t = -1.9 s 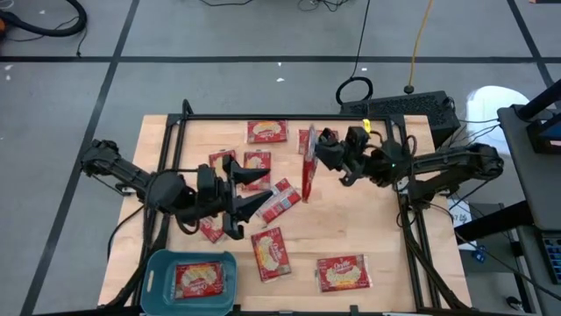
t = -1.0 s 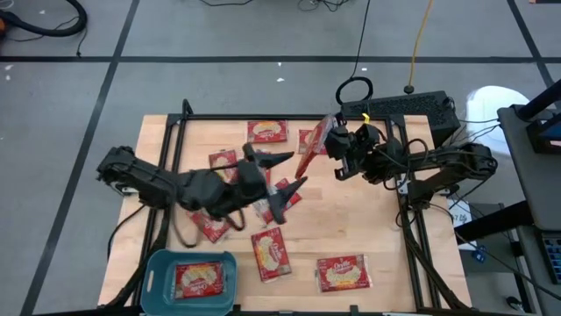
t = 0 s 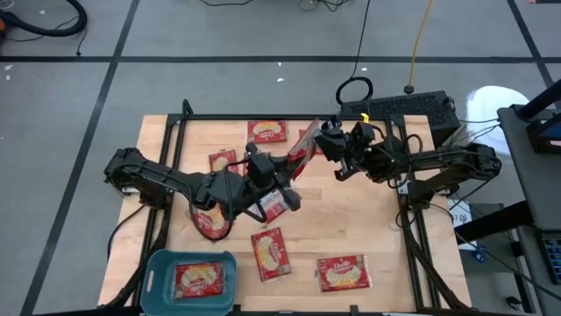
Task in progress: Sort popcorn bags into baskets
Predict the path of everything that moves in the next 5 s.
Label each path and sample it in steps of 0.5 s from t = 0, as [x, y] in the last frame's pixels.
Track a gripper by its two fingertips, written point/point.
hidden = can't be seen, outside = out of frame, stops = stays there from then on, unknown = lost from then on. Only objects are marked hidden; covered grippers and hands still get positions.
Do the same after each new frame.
red popcorn bag: [304, 150] [272, 153] [230, 178] [209, 238] [201, 267] [200, 272] [199, 274] stops
robot's left gripper: [302, 152]/[303, 153] [270, 147]/[271, 149] [230, 182]/[230, 184] [202, 248]/[201, 250] [195, 275]/[195, 277] [187, 273]/[187, 276] [189, 272]/[189, 276] [193, 270]/[193, 273] [194, 269]/[194, 275] [177, 273]/[177, 290] [198, 287]/[197, 291]
robot's right gripper: [314, 135]/[313, 133] [313, 147]/[311, 135] [305, 174]/[302, 165] [307, 198]/[306, 188] [307, 204]/[307, 194] [307, 202]/[307, 193] [308, 205]/[307, 197] stops

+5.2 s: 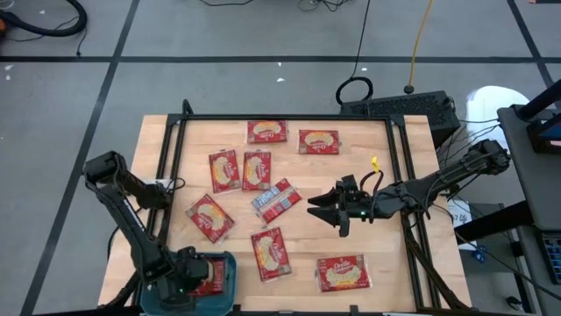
red popcorn bag: [319, 142] [319, 142] [319, 142] [319, 142] [319, 142] [319, 142] [319, 142] [317, 141] [317, 151] [319, 164] [319, 169]
robot's left gripper: [200, 285]/[200, 285] [200, 293]/[200, 293] [197, 294]/[196, 295] [216, 253]/[216, 253] [237, 215]/[238, 218] [243, 193]/[245, 196] [253, 196]/[255, 199] [253, 197]/[255, 200] [254, 194]/[256, 197] [254, 190]/[256, 193] [253, 188]/[256, 191]
robot's right gripper: [308, 209]/[308, 201] [307, 209]/[308, 201] [306, 197]/[308, 191] [305, 181]/[309, 175] [319, 149]/[325, 140] [323, 139]/[326, 130] [322, 154]/[323, 145] [320, 162]/[322, 154] [320, 174]/[321, 169] [316, 174]/[316, 171] [321, 186]/[322, 174]

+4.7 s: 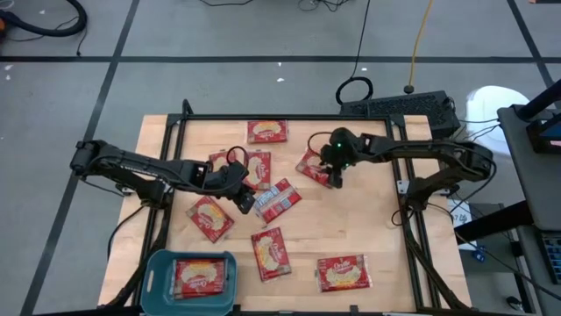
red popcorn bag: [319, 169] [318, 169] [317, 169] [317, 170] [317, 170] [317, 170] [317, 171] [316, 172] [316, 176] [314, 187] [311, 197]
robot's left gripper: [253, 189]/[256, 192] [253, 192]/[256, 195] [253, 193]/[256, 196] [253, 193]/[256, 196] [253, 188]/[256, 191] [254, 189]/[256, 193] [254, 190]/[256, 194] [254, 190]/[256, 194] [267, 184]/[269, 188] [282, 169]/[285, 179] [300, 178]/[302, 198]
robot's right gripper: [318, 174]/[319, 168] [324, 189]/[325, 178] [322, 186]/[323, 182] [322, 181]/[322, 181] [325, 183]/[325, 183] [326, 194]/[326, 186] [322, 191]/[324, 180] [322, 186]/[322, 185] [326, 184]/[326, 184] [324, 194]/[324, 194] [322, 200]/[322, 200]

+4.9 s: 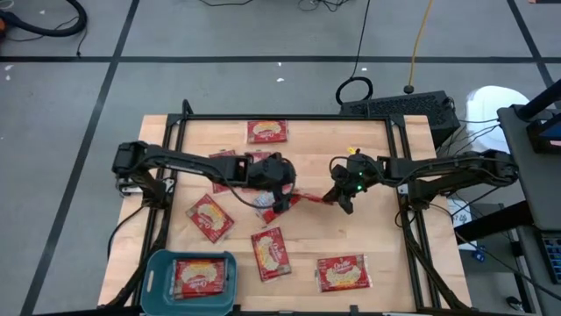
red popcorn bag: [311, 197] [312, 197] [312, 198] [307, 188] [292, 175] [282, 169] [275, 166] [267, 163] [266, 168] [265, 173] [258, 180]
robot's left gripper: [297, 176]/[299, 195] [308, 189]/[307, 206] [310, 198]/[309, 202] [305, 189]/[305, 191] [287, 176]/[287, 178] [266, 165]/[266, 168] [262, 170]/[262, 173] [261, 158]/[262, 167] [253, 146]/[254, 164] [262, 163]/[263, 181] [261, 171]/[261, 173]
robot's right gripper: [322, 200]/[322, 200] [322, 198]/[322, 198] [320, 197]/[320, 197] [317, 181]/[317, 179] [308, 141]/[310, 135] [304, 170]/[305, 159] [273, 179]/[273, 168] [273, 172]/[273, 171] [273, 178]/[273, 177] stops

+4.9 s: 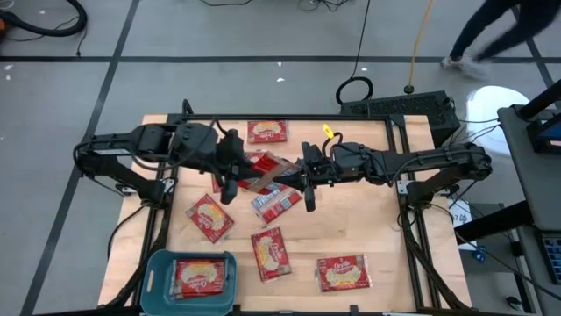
red popcorn bag: [264, 173] [234, 207] [204, 241] [200, 263] [201, 272] [201, 274] [200, 276] stops
robot's left gripper: [262, 172]/[262, 173] [228, 189]/[228, 190] [193, 245]/[193, 247] [193, 266]/[192, 269] [197, 269]/[197, 271] [201, 269]/[201, 273] [198, 263]/[198, 272] [195, 269]/[195, 280] [195, 258]/[198, 271] [212, 216]/[214, 223] [233, 180]/[236, 187]
robot's right gripper: [274, 178]/[274, 177] [278, 190]/[279, 184] [285, 196]/[287, 190] [286, 198]/[288, 193] [287, 206]/[289, 201] [288, 209]/[289, 204] [288, 209]/[289, 204] [288, 209]/[289, 204] [288, 209]/[289, 203] [286, 190]/[289, 185] [287, 163]/[289, 157]

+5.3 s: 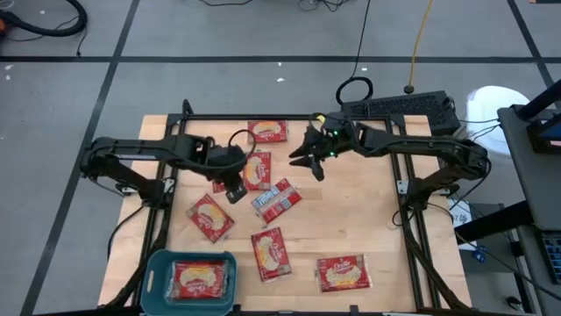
red popcorn bag with blue and white label: [276, 201] [276, 201] [277, 201] [283, 201] [301, 202] [315, 203] [313, 203] [308, 203] [306, 202] [313, 194] [314, 184]
robot's left gripper: [240, 178]/[243, 183] [240, 180]/[244, 184] [243, 178]/[247, 182] [245, 187]/[249, 191] [245, 186]/[249, 190] [251, 181]/[255, 185] [262, 183]/[265, 187] [261, 188]/[264, 193] [261, 187]/[264, 192] [258, 183]/[261, 188] [262, 172]/[267, 177]
robot's right gripper: [289, 164]/[288, 158] [291, 193]/[289, 185] [284, 199]/[283, 188] [297, 205]/[297, 194] [326, 210]/[327, 199] [321, 195]/[325, 185] [317, 204]/[318, 192] [314, 201]/[314, 195] [309, 191]/[309, 191] [317, 183]/[317, 183] [318, 174]/[318, 174]

